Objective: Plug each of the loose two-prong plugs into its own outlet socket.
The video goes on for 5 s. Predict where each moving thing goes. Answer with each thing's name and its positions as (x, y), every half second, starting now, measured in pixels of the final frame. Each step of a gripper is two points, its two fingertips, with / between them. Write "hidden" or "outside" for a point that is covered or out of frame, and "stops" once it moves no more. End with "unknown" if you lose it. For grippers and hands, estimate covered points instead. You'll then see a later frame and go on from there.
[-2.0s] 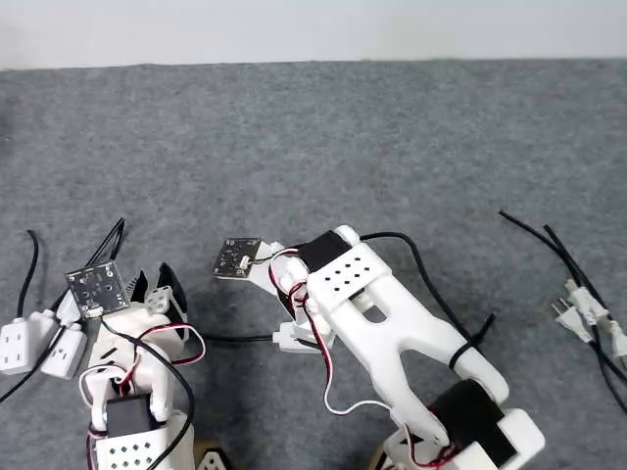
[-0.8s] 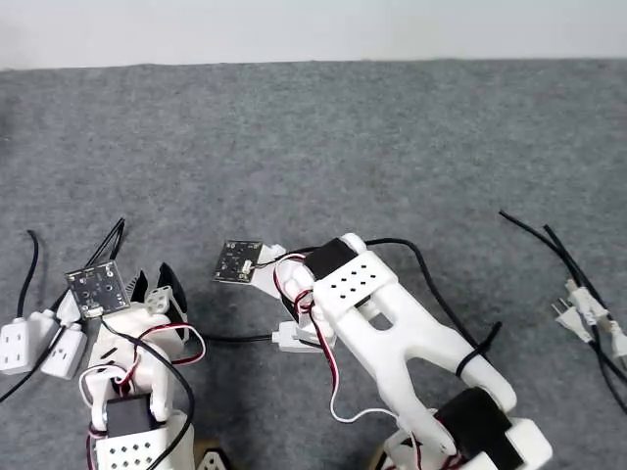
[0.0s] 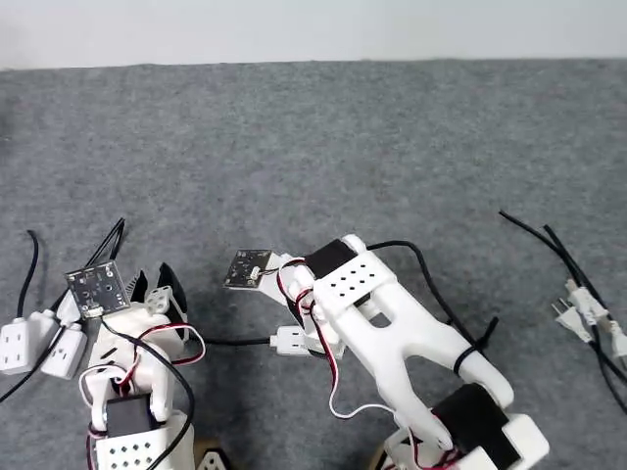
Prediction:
white outlet socket with black cord: (299, 341) (293, 342) (290, 343) (290, 343) (290, 343) (290, 343) (290, 343) (290, 343) hidden hidden (294, 326)
left gripper: (142, 271)/(164, 262) (142, 271)/(164, 262) (143, 271)/(165, 262) (193, 275)/(228, 278) (256, 281)/(311, 301) (254, 284)/(311, 309) (273, 302)/(318, 314) (277, 321)/(311, 339) (273, 321)/(296, 337) (275, 318)/(286, 338) (290, 311)/(290, 341)
right gripper: (329, 335)/(320, 355) (327, 328)/(318, 348) (364, 315)/(354, 334) (412, 303)/(400, 320) (439, 293)/(423, 306) (428, 288)/(410, 300) (442, 288)/(423, 297) (448, 286)/(428, 294) (449, 286)/(429, 294) (454, 285)/(434, 292) (462, 284)/(442, 289)

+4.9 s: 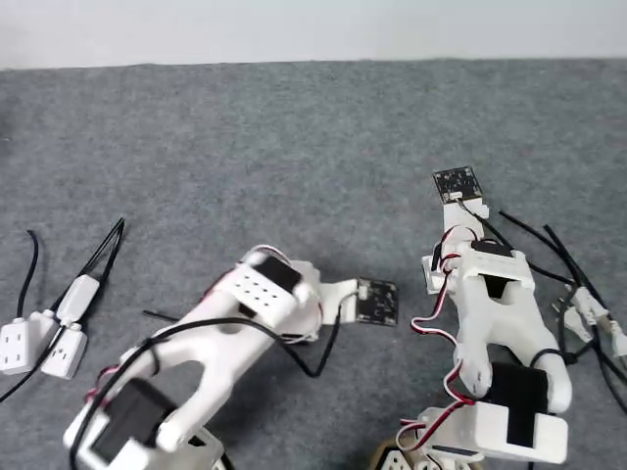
white outlet socket with black cord: (290, 328) (308, 319) (325, 310) stops
left gripper: (284, 312)/(285, 342) (312, 305)/(311, 339) (325, 295)/(327, 326) (325, 294)/(328, 325) (325, 290)/(332, 328) (310, 243)/(326, 276) (295, 197)/(321, 224) (216, 125)/(264, 126) (136, 174)/(183, 171) (114, 228)/(157, 225) (132, 267)/(173, 263)
right gripper: (462, 284)/(442, 289) (462, 284)/(442, 289) (462, 284)/(442, 289) (462, 284)/(442, 289) (465, 284)/(445, 289) (469, 282)/(448, 286) (472, 281)/(450, 284) (473, 280)/(452, 283) (481, 260)/(455, 269) (476, 262)/(449, 279) (458, 289)/(433, 313)

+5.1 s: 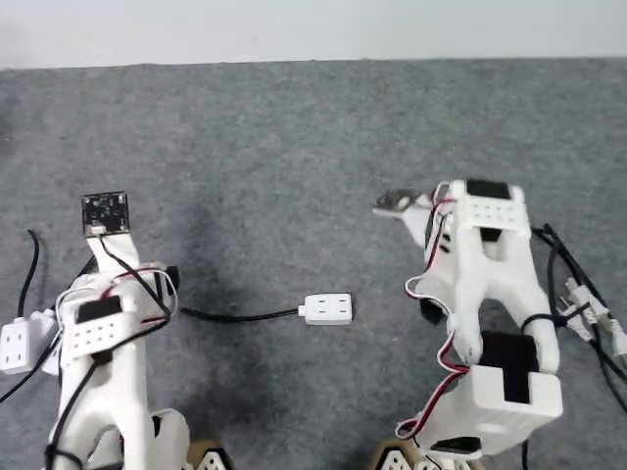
white two-prong plug with black cord: hidden hidden hidden hidden hidden (404, 290) (395, 288) (384, 286) (382, 286) hidden hidden
left gripper: (135, 274)/(176, 270) (147, 272)/(186, 268) (150, 273)/(190, 269) (174, 269)/(215, 265) (229, 259)/(272, 257) (285, 250)/(329, 248) (304, 249)/(348, 247) (313, 249)/(356, 247) (317, 248)/(357, 250) (316, 247)/(357, 248) (309, 243)/(351, 242)
right gripper: (455, 294)/(430, 319) (449, 306)/(429, 332) (445, 297)/(427, 320) (432, 292)/(418, 312) (420, 287)/(405, 305) (408, 282)/(392, 299) (397, 279)/(382, 296) (387, 278)/(372, 293) (382, 275)/(367, 291) (379, 271)/(364, 287) (377, 265)/(363, 281)

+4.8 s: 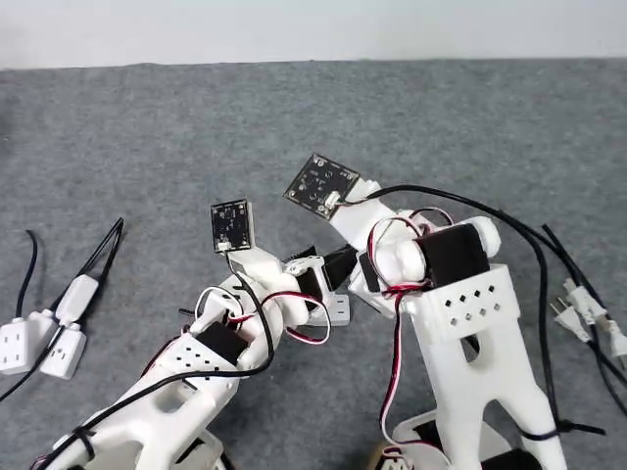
white two-prong plug with black cord: hidden hidden hidden (352, 267) (350, 291) (350, 291) (350, 291) (350, 291) (365, 279) (426, 275) (441, 280)
left gripper: (313, 246)/(356, 246) (303, 239)/(345, 235) (292, 232)/(335, 225) (279, 231)/(323, 223) (265, 240)/(310, 234) (217, 260)/(258, 247) (216, 258)/(258, 245) (216, 258)/(258, 245) (219, 258)/(261, 246) stops
right gripper: (377, 268)/(362, 284) (378, 261)/(363, 278) (378, 254)/(363, 271) (393, 259)/(376, 277) (431, 281)/(408, 301) (378, 281)/(357, 304) (363, 289)/(349, 315) (360, 291)/(350, 311) (376, 275)/(365, 293) (437, 276)/(419, 282) (453, 282)/(432, 281)

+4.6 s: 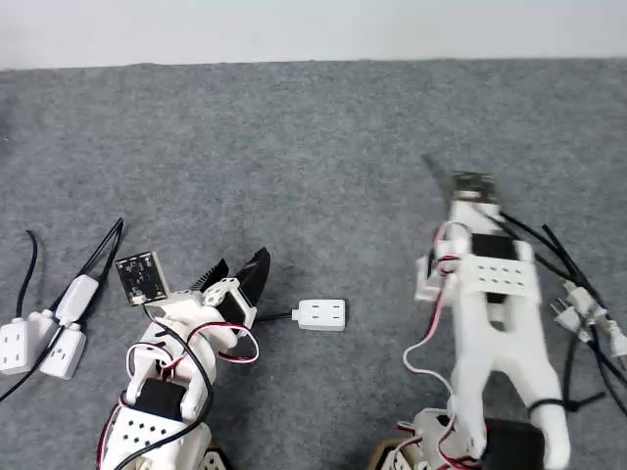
white two-prong plug with black cord: (441, 274) (441, 281) (440, 288) (440, 295) (440, 295) (440, 295) (440, 295) (445, 296) (448, 324) (393, 295) (380, 281)
right gripper: (452, 277)/(432, 280) (453, 283)/(432, 282) (455, 288)/(431, 283) (457, 294)/(431, 285) (469, 277)/(451, 293) (460, 274)/(459, 304) (448, 274)/(464, 303) (438, 284)/(458, 301) (450, 311)/(461, 331) (399, 280)/(405, 300) (385, 269)/(391, 290)

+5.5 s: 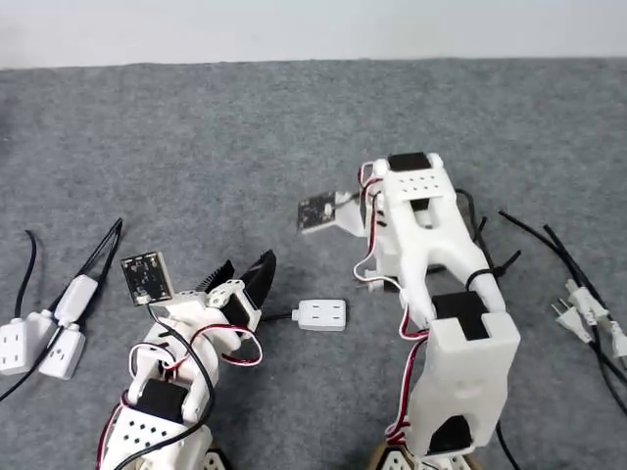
white two-prong plug with black cord: (377, 282) (381, 279) hidden hidden hidden hidden (380, 292) (383, 296) (384, 297) hidden hidden
right gripper: (386, 271)/(392, 292) (379, 271)/(386, 300) (375, 273)/(383, 303) (372, 274)/(381, 303) (368, 275)/(379, 303) (371, 278)/(383, 304) (376, 282)/(388, 306) (379, 287)/(391, 309) (383, 287)/(392, 308) (396, 280)/(401, 301) (404, 273)/(407, 294)

